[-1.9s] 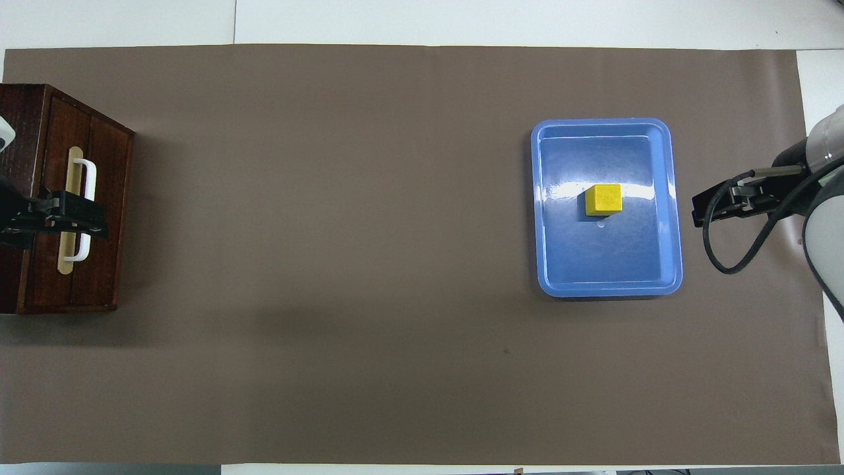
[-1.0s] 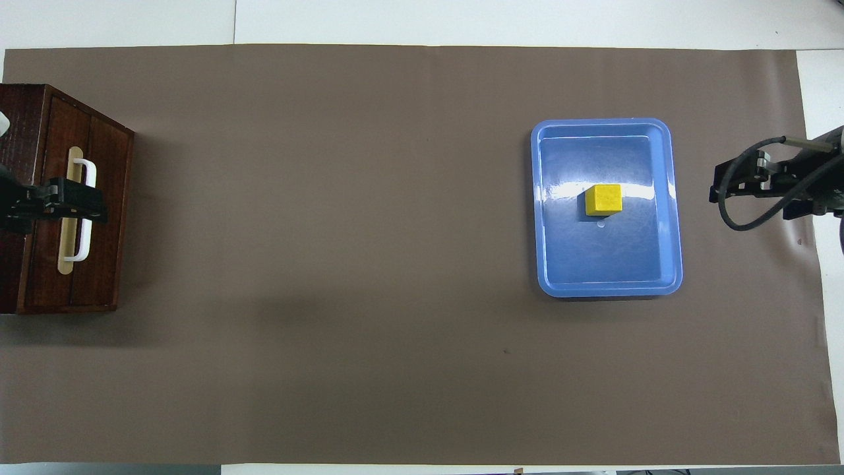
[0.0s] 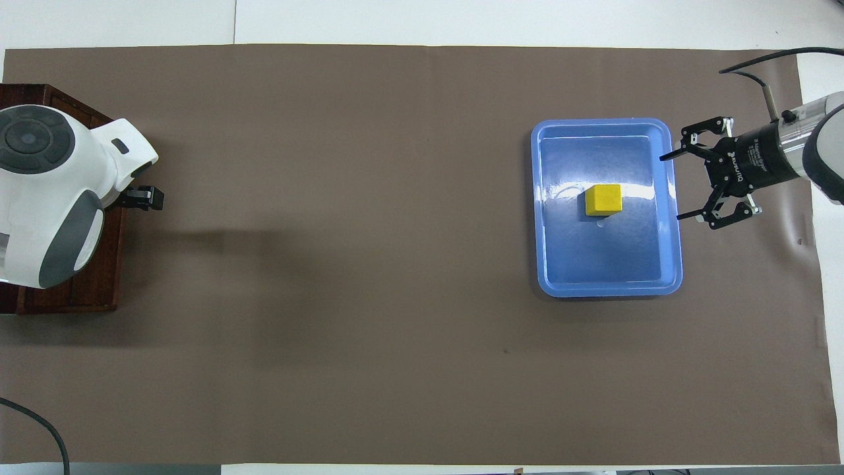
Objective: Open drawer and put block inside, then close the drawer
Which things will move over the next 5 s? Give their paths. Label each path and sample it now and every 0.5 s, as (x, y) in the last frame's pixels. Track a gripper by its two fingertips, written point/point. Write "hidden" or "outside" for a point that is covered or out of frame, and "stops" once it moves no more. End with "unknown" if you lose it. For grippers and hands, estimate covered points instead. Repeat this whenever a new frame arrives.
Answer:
yellow block: (604, 199) (604, 199) (604, 199) (604, 199) (604, 199) (604, 199) (604, 199) (602, 205) (600, 203) (589, 178) (512, 166)
wooden drawer with white handle: (13, 201) (13, 201) (13, 201) (13, 201) (14, 201) (32, 202) (54, 202) (83, 203) (103, 203) stops
robot's left gripper: (143, 203)/(80, 197) (145, 206)/(84, 200) (144, 201)/(83, 195) (138, 195)/(77, 186) (146, 196)/(86, 187) (171, 189)/(111, 186) (203, 182)/(146, 185) (231, 181)/(176, 187) (244, 180)/(190, 188) (235, 168)/(178, 181) (234, 152)/(187, 189)
robot's right gripper: (679, 214)/(663, 160) (662, 220)/(649, 173) (646, 213)/(635, 166) (627, 212)/(620, 166) (617, 219)/(611, 173) (612, 226)/(606, 181) (611, 230)/(606, 187) (608, 223)/(605, 196) (607, 222)/(602, 196) (609, 200)/(605, 173) (519, 182)/(513, 153)

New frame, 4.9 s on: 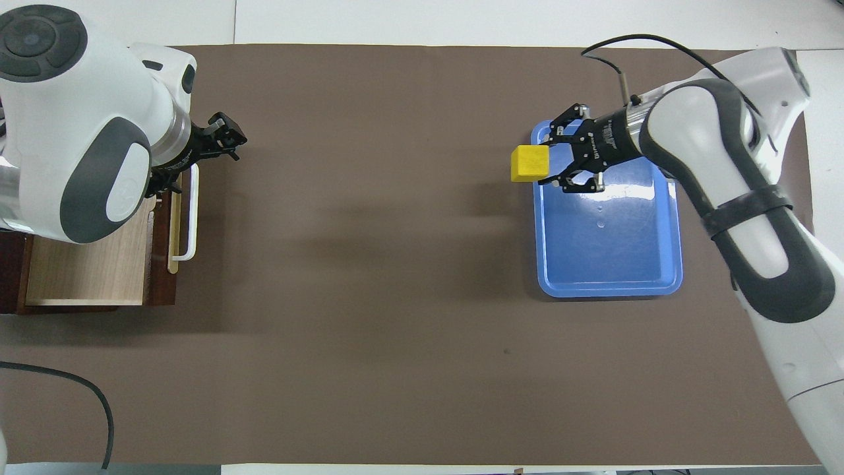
yellow block: (530, 162) (432, 182) (368, 198) (359, 205) (360, 205) (360, 204) (360, 203) (357, 201) (331, 192) (188, 165) (105, 181)
robot's left gripper: (231, 153)/(179, 185) (246, 141)/(232, 198) (312, 141)/(316, 199) (338, 169)/(343, 223) (349, 179)/(355, 231) (352, 188)/(356, 219) (351, 187)/(355, 218) (348, 184)/(352, 215) (317, 178)/(320, 210) (137, 142)/(142, 179) (86, 174)/(84, 207)
robot's right gripper: (543, 179)/(536, 151) (415, 201)/(410, 171) (379, 219)/(372, 189) (378, 221)/(370, 191) (378, 220)/(370, 190) (378, 219)/(370, 189) (377, 218)/(369, 188) (382, 217)/(373, 178) (421, 197)/(411, 143) (580, 195)/(549, 145) (725, 207)/(658, 190)

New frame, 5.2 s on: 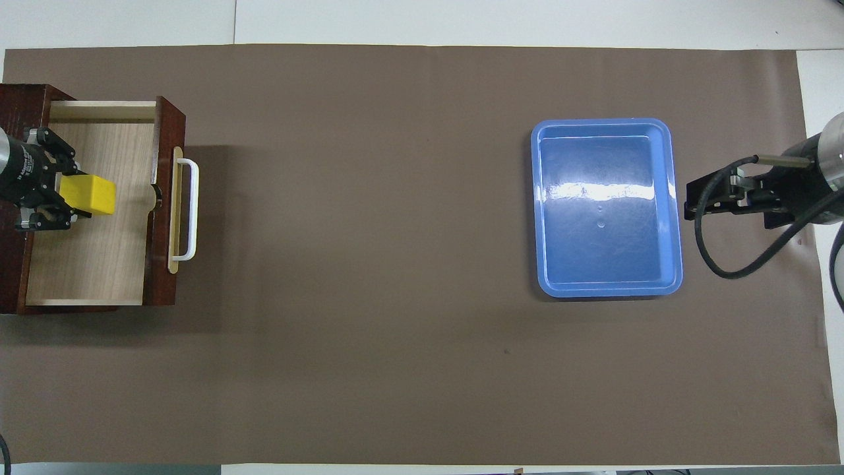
yellow block: (88, 195) (100, 203) (119, 209) (121, 210) (121, 210) (115, 208) hidden hidden hidden hidden hidden
wooden drawer with white handle: (105, 203) (105, 203) (105, 203) (105, 203) (105, 203) (99, 202) (45, 201) (16, 201) stops
robot's left gripper: (84, 181)/(83, 214) (104, 191)/(105, 222) (99, 176)/(101, 228) (174, 163)/(173, 219) (177, 179)/(177, 232) (156, 176)/(155, 230) (94, 176)/(93, 230) (55, 180)/(52, 234) (58, 181)/(42, 236) (100, 201)/(45, 242) (110, 226)/(43, 236)
robot's right gripper: (766, 219)/(691, 211) (782, 224)/(708, 218) (791, 219)/(719, 215) (791, 220)/(719, 216) (804, 224)/(732, 218) stops

